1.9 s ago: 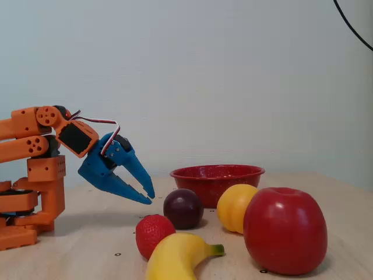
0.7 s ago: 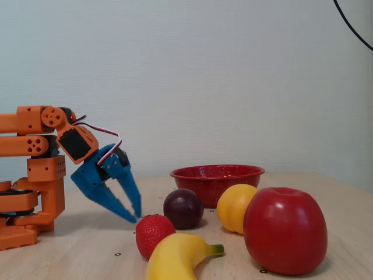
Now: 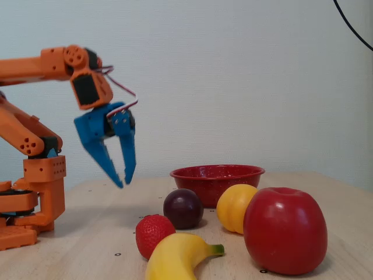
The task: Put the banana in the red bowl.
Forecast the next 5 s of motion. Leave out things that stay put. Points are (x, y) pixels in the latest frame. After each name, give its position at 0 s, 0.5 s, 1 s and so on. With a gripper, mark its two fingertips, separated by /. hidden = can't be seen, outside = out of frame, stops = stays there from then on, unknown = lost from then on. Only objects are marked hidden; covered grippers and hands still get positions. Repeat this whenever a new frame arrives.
yellow banana: (177, 261) (177, 261) (177, 261) (177, 261) (177, 261) (177, 261) (177, 261) (177, 261) (169, 264) (156, 262) (162, 229)
red strawberry: (155, 237) (155, 237) (155, 237) (155, 237) (155, 237) (155, 237) (155, 237) (155, 237) (151, 236) (145, 236) (144, 236)
blue gripper: (122, 187)/(128, 184) (123, 157)/(129, 155) (138, 150)/(146, 146) (122, 194)/(172, 186) (105, 238)/(197, 225) (107, 273)/(224, 257) (123, 279)/(246, 263) (126, 279)/(243, 269) (133, 279)/(206, 278) (124, 279)/(183, 279) (131, 238)/(189, 242)

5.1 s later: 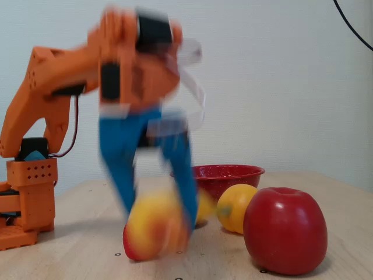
yellow banana: (164, 222) (212, 115) (211, 132) (210, 149) (209, 166) (194, 165) (192, 163) (191, 162) (194, 161) (192, 160) (189, 161)
blue gripper: (133, 228)/(191, 232) (187, 144)/(230, 133) (187, 150)/(223, 138) (188, 156)/(216, 142) (188, 162)/(209, 147) (193, 154)/(206, 145) (194, 135)/(198, 131) (174, 140)/(178, 135) (156, 170)/(160, 164) (149, 206)/(153, 200) (152, 203)/(154, 197)

